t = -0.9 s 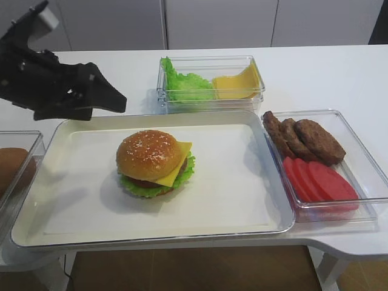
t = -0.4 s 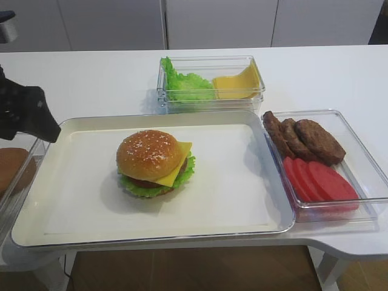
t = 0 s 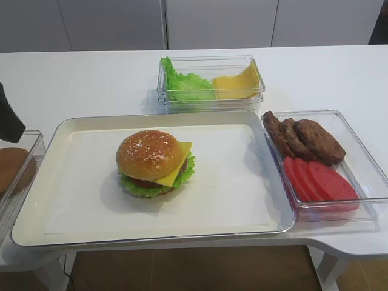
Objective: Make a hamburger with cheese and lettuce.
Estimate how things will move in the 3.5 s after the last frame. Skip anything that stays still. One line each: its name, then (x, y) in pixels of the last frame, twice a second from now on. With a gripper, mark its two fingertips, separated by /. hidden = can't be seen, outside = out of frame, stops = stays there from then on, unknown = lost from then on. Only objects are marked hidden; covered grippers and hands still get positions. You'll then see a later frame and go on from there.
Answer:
robot's left gripper: outside/(35, 134) outside outside outside stops

